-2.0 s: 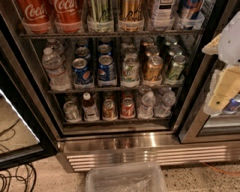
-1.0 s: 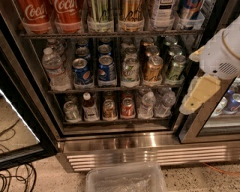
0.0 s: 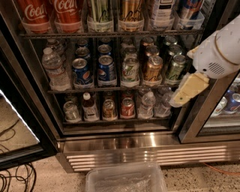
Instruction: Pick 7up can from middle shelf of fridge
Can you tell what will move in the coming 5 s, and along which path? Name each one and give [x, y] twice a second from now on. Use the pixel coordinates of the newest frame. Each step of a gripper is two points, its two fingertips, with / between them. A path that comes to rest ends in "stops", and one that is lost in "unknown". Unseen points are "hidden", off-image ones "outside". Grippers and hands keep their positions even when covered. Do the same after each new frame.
robot gripper with yellow fingers: [171, 104]/[187, 54] [160, 98]/[183, 52] [149, 92]/[178, 51] [144, 93]/[173, 53] [127, 97]/[160, 58] [116, 96]/[154, 61] [109, 96]/[150, 63] [104, 99]/[147, 68] [99, 99]/[144, 72] [94, 100]/[142, 76] [92, 100]/[141, 77]

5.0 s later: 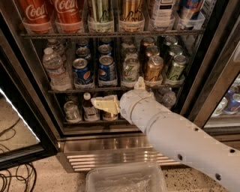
robot gripper with yellow fingers: [92, 100]/[141, 77] [98, 93]/[136, 80] [101, 89]/[136, 80] [105, 86]/[134, 80] [108, 84]/[133, 79] [112, 82]/[131, 79] [113, 80]/[130, 77] [115, 79]/[132, 77] [117, 78]/[134, 75] [118, 76]/[136, 74] [120, 73]/[138, 71]

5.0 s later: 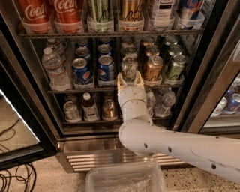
white and green 7up can: [129, 69] [130, 69] [130, 69] [130, 69] [130, 69] [130, 69] [130, 69] [129, 68] [129, 65] [129, 63] [124, 67]
robot gripper with yellow fingers: [120, 73]/[138, 71] [114, 74]/[140, 70] [113, 75]/[140, 71] [115, 71]/[141, 67] [117, 68]/[141, 64] [118, 68]/[141, 65] [119, 68]/[140, 65] [118, 67]/[138, 63] [117, 63]/[138, 59] [117, 61]/[138, 57] [113, 65]/[133, 59]

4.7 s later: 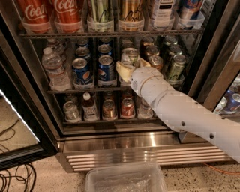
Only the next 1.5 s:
white and green 7up can: [129, 64] [122, 68] [116, 72] [112, 76]
robot gripper with yellow fingers: [118, 62]/[138, 57] [110, 66]/[131, 60] [105, 70]/[126, 64] [100, 74]/[121, 67]

